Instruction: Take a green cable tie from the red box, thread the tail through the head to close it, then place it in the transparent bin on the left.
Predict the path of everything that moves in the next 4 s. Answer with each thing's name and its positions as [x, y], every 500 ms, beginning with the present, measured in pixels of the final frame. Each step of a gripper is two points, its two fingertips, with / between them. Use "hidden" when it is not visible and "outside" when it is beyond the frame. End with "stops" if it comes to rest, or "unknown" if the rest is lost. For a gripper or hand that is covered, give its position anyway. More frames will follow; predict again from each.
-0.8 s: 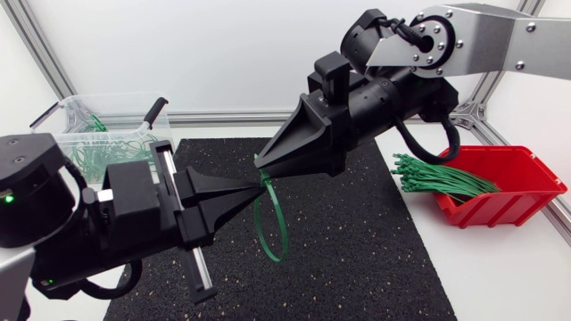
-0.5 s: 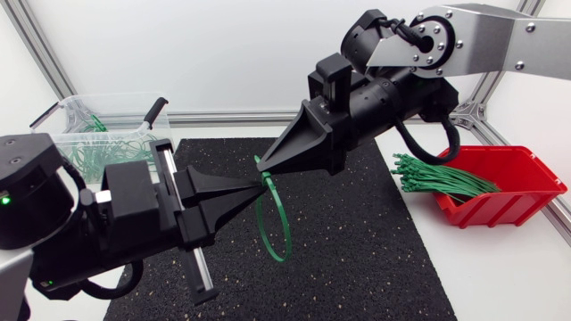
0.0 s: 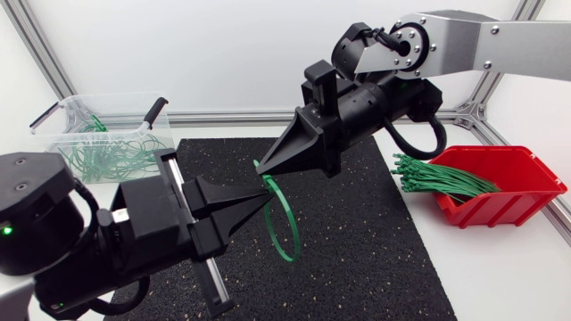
green looped cable tie: [279, 215] [241, 208] [151, 124] [95, 63] [101, 103] [106, 143] stops
robot's left gripper: [277, 199]/[277, 199] [236, 189]/[236, 189] [138, 109]/[138, 109] [80, 54]/[81, 54] [90, 117]/[124, 123] [64, 146]/[113, 153] [60, 179]/[114, 187] [60, 192]/[115, 197] [70, 204]/[121, 206]
robot's right gripper: [253, 171]/[253, 171] [284, 171]/[299, 182] [303, 200]/[334, 196] [318, 217]/[350, 206] [350, 208]/[383, 198] [406, 202]/[445, 198] [441, 203]/[488, 198] [443, 199]/[493, 195] [446, 194]/[497, 193]

